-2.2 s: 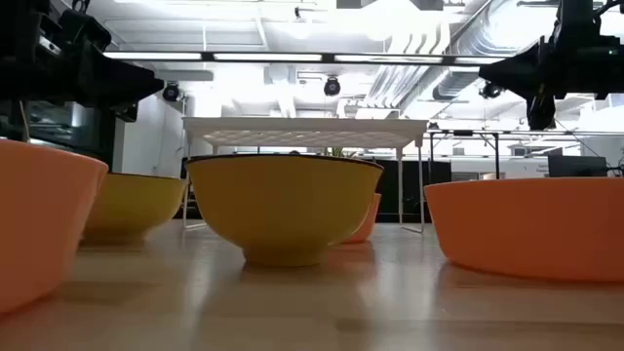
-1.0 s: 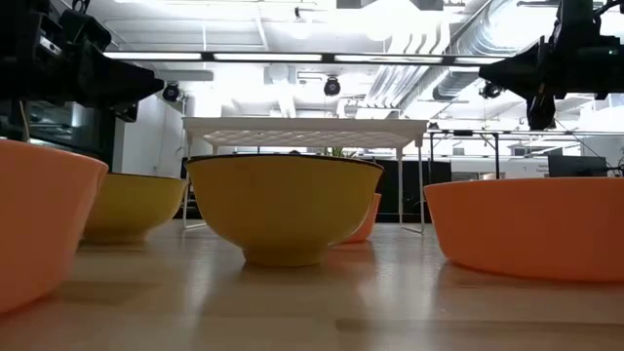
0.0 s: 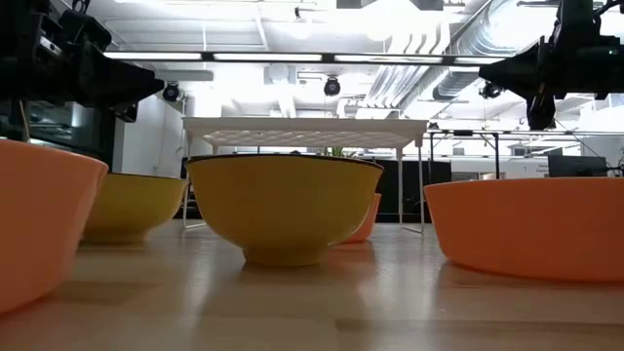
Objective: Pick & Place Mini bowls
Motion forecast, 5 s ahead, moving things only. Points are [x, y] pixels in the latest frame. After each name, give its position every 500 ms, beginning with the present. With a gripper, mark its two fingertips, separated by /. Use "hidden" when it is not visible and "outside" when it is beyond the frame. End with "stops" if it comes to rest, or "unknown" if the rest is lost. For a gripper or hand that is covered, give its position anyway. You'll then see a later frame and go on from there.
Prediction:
robot's right gripper: [477, 74]/[477, 74] [477, 74]/[477, 74] [477, 74]/[477, 74] [477, 74]/[477, 74] [477, 75]/[477, 75] [493, 86]/[493, 86] [495, 99]/[495, 99] [524, 128]/[526, 129] [518, 162]/[538, 169] [533, 189]/[551, 193] [530, 206]/[544, 210]

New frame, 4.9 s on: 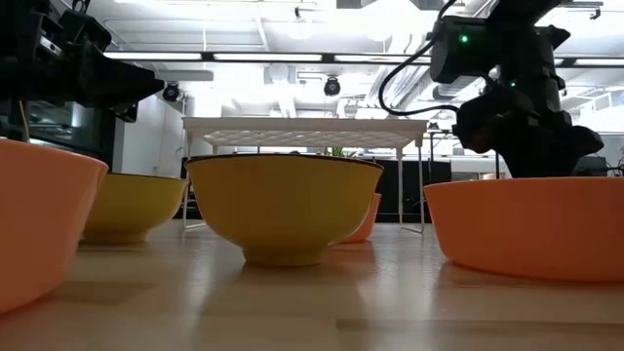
yellow mini bowl: hidden hidden hidden hidden [494, 154] [434, 70] [384, 59] [368, 97] [362, 103] [363, 108] [362, 110]
robot's right gripper: [529, 206]/[544, 209] [530, 198]/[536, 200] [533, 198]/[535, 199] [532, 188]/[533, 188] [520, 132]/[520, 132] [458, 50]/[458, 50] [409, 65]/[409, 65] [386, 94]/[386, 94] [388, 101]/[388, 101] [391, 106]/[391, 106] [387, 107]/[391, 111]

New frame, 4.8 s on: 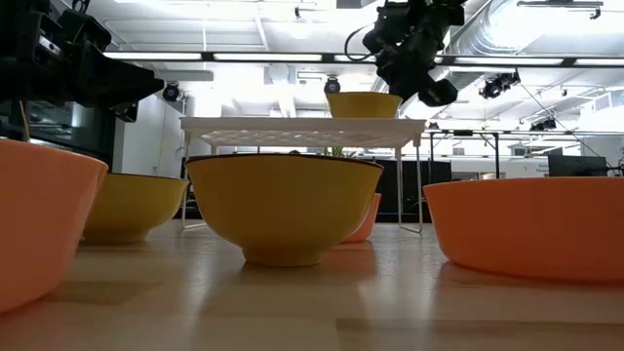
robot's right gripper: [389, 108]/[390, 109] [384, 100]/[392, 107] [441, 79]/[451, 86] [559, 79]/[572, 85] outside outside outside outside outside outside outside

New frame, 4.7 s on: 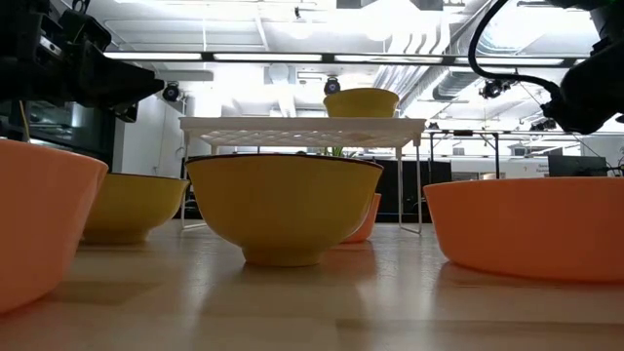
robot's right gripper: outside outside outside outside [607, 179]/[607, 179] [585, 186]/[585, 186] outside [606, 180]/[606, 180] [621, 179]/[621, 179] [585, 183]/[585, 183] [573, 170]/[573, 170]

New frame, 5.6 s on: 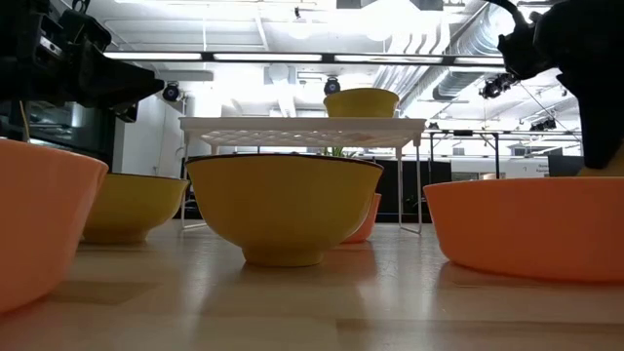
yellow mini bowl: [622, 189] [611, 173] [575, 134] [508, 82] [449, 61] [403, 67] [358, 72] [354, 79] [361, 83] stops
robot's right gripper: [595, 166]/[595, 166] [558, 152]/[558, 152] [531, 118]/[531, 118] [480, 59]/[480, 59] [403, 32]/[403, 32] [362, 48]/[362, 48] [346, 56]/[346, 56] [343, 63]/[343, 63] [348, 66]/[348, 66] [351, 68]/[351, 68] [349, 74]/[349, 74]

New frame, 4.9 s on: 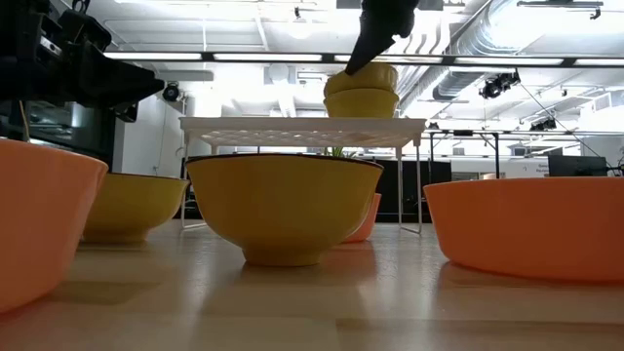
robot's right gripper: [349, 72]/[349, 72] [349, 75]/[349, 75] [355, 80]/[355, 80] [359, 80]/[358, 79] [373, 57]/[373, 57] [391, 31]/[392, 31] [383, 53]/[383, 53] [381, 75]/[381, 75] [374, 50]/[374, 50] [433, 33]/[433, 33] [511, 59]/[511, 59]

